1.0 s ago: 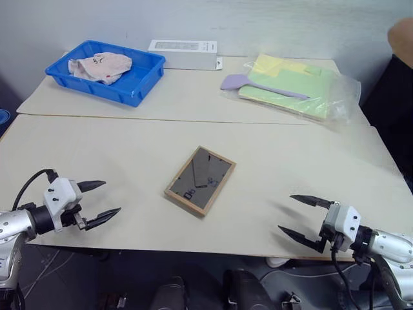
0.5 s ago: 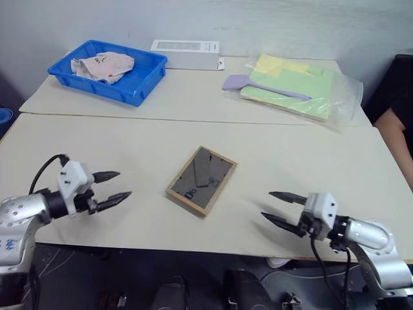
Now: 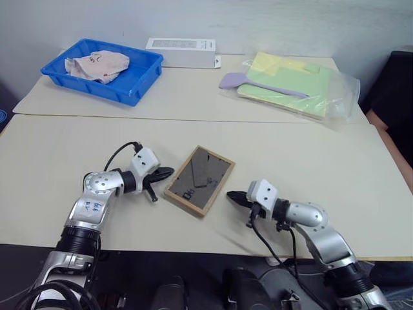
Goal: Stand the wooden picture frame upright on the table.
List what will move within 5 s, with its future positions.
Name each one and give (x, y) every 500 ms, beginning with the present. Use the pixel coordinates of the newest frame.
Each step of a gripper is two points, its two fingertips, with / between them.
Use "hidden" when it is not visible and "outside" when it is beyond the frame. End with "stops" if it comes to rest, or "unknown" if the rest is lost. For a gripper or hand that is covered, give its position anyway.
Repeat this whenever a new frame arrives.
wooden picture frame: (201, 180) (204, 180) (207, 180) (208, 180) (208, 179) (207, 178) (209, 175) (210, 173) (212, 163) (212, 162) (213, 170)
left gripper: (174, 169)/(174, 171) (175, 175)/(174, 177) (176, 182)/(175, 183) (186, 183)/(185, 185) (197, 184)/(192, 191) (200, 187)/(195, 191) (208, 184)/(202, 191) (208, 185)/(205, 189) (205, 184)/(203, 186) (204, 185)/(202, 187) (206, 189)/(203, 191)
right gripper: (227, 192)/(226, 194) (230, 192)/(229, 194) (232, 191)/(232, 193) (232, 192)/(232, 194) (231, 192)/(231, 194) (230, 193)/(230, 194) (229, 193)/(229, 195) (233, 195)/(233, 197) (222, 162)/(214, 180) (217, 161)/(204, 186) (220, 169)/(210, 185)

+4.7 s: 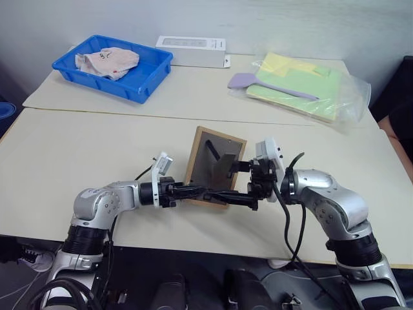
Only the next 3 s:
wooden picture frame: (215, 167) (211, 172) (208, 177) (226, 161) (257, 133) (265, 130) (267, 129)
left gripper: (207, 189)/(205, 191) (205, 188)/(202, 191) (202, 187)/(199, 191) (184, 172)/(185, 184) (153, 147)/(164, 172) (165, 148)/(175, 178) (166, 147)/(176, 177)
right gripper: (218, 166)/(205, 194) (222, 171)/(213, 179) (225, 177)/(221, 163) (239, 166)/(233, 158) (259, 149)/(251, 153) (263, 146)/(256, 150) (264, 148)/(253, 155)

